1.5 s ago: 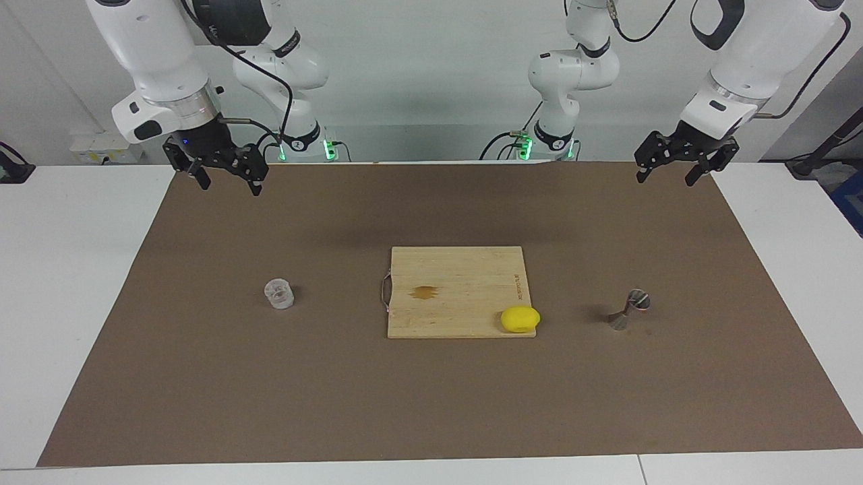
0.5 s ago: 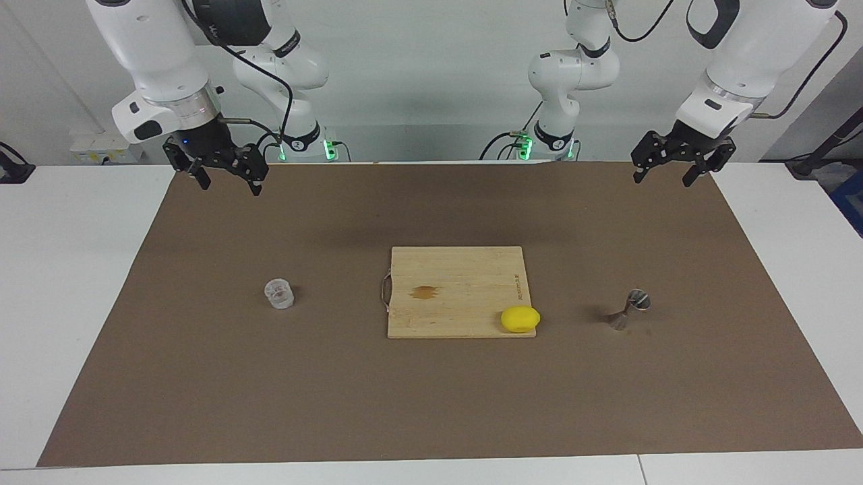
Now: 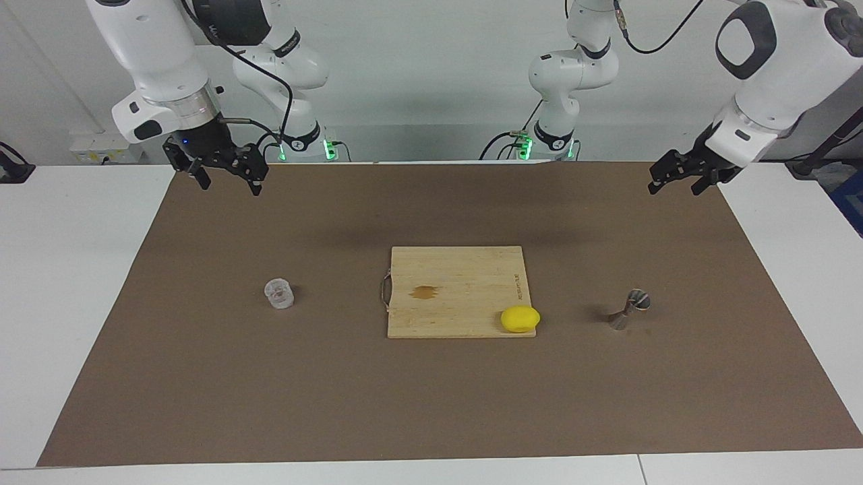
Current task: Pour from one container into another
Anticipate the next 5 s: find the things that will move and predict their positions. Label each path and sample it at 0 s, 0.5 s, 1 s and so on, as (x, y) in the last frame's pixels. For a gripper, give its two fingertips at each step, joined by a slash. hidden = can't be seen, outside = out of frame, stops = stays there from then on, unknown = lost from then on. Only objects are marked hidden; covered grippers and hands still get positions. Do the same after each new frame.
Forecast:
metal jigger: (630, 310) (630, 310) (630, 310) (630, 310) (630, 310) (630, 310) (630, 310) (630, 310) (630, 310) (630, 310) (613, 304)
robot's left gripper: (654, 189)/(694, 190) (661, 231)/(680, 217) (674, 258)/(658, 231) (681, 284)/(650, 255) (672, 304)/(638, 275) (669, 313)/(634, 285) (663, 317)/(628, 289) (659, 318)/(627, 293) (650, 315)/(631, 300) (651, 315)/(632, 300) (643, 312)/(624, 296)

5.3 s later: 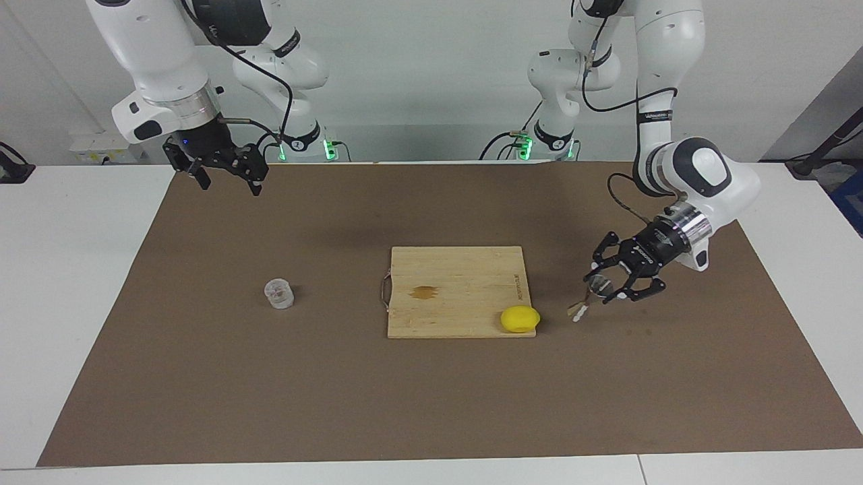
metal jigger: (591, 298) (504, 289) (453, 286) (424, 291) stops
robot's left gripper: (608, 302)/(590, 283) (514, 293)/(499, 273) (444, 290)/(431, 272) (424, 299)/(412, 280) (416, 300)/(404, 282) (417, 302)/(405, 285) (426, 307)/(405, 276) (423, 290)/(402, 257) (494, 298)/(471, 267) (574, 312)/(557, 284) (616, 294)/(618, 265)
robot's right gripper: (208, 186)/(255, 191) (208, 186)/(255, 191) (208, 186)/(255, 191) (210, 185)/(257, 191) (220, 182)/(256, 201) (241, 205)/(258, 234) (240, 242)/(241, 277) (246, 269)/(244, 305) (242, 284)/(241, 317) (259, 287)/(260, 319) (271, 284)/(273, 316)

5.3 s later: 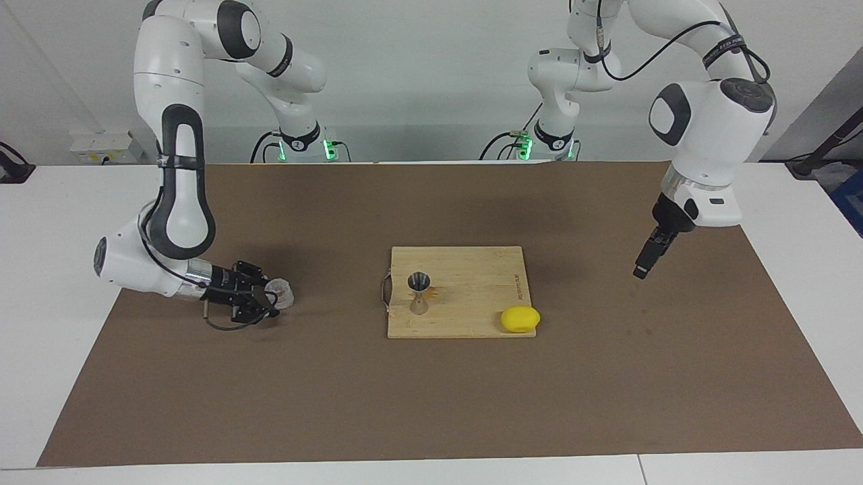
small clear cup: (279, 294) (282, 291) (305, 288) (341, 291) (376, 294) (399, 292) stops
robot's left gripper: (641, 275)/(657, 252) (638, 231)/(677, 227) (645, 189)/(688, 189) (639, 186)/(683, 187) (641, 170)/(686, 171) stops
robot's right gripper: (274, 286)/(276, 314) (279, 290)/(280, 306) (303, 286)/(304, 304) (341, 286)/(340, 305) (374, 295)/(373, 314) (385, 292)/(389, 310) (384, 287)/(390, 305) (386, 283)/(393, 300) (379, 286)/(388, 303) (381, 286)/(391, 302) (385, 284)/(395, 300)

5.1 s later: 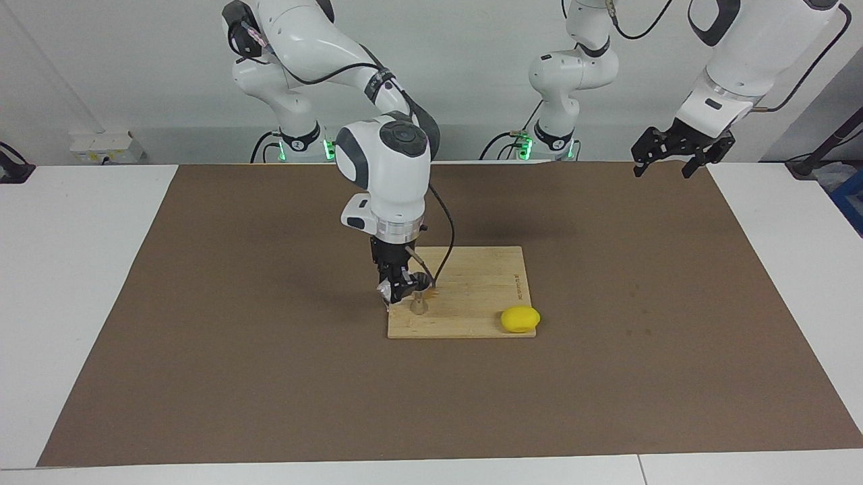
small clear cup: (395, 287) (397, 284) (396, 284) (396, 285) (395, 286) (359, 290) (320, 294) (281, 299) (270, 299) stops
robot's right gripper: (387, 283)/(398, 299) (386, 283)/(397, 298) (385, 282)/(396, 298) (387, 281)/(397, 296) (382, 282)/(389, 299) (352, 292)/(355, 310) (300, 298)/(301, 315) (273, 296)/(272, 313) (258, 288)/(252, 320) (236, 271)/(246, 298) (254, 251)/(287, 262)

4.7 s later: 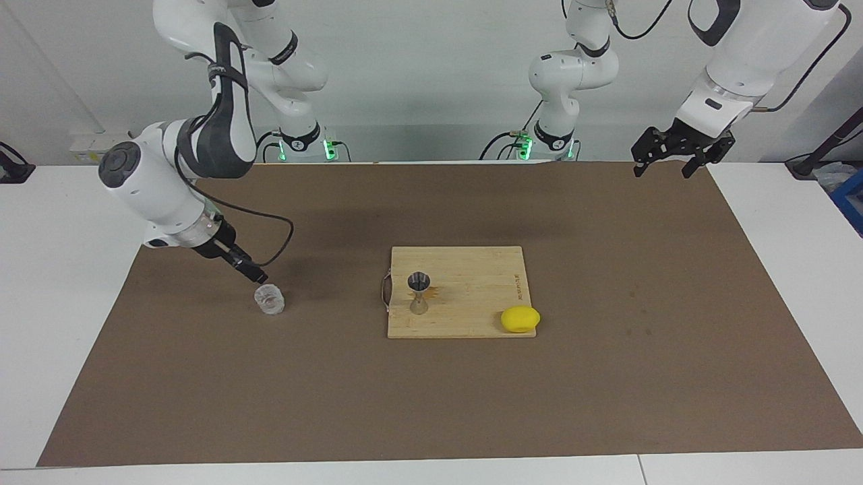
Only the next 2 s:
robot's right gripper: (241, 257)/(264, 278) (253, 245)/(293, 252) (236, 211)/(282, 218) (228, 203)/(275, 209) (227, 197)/(276, 198)

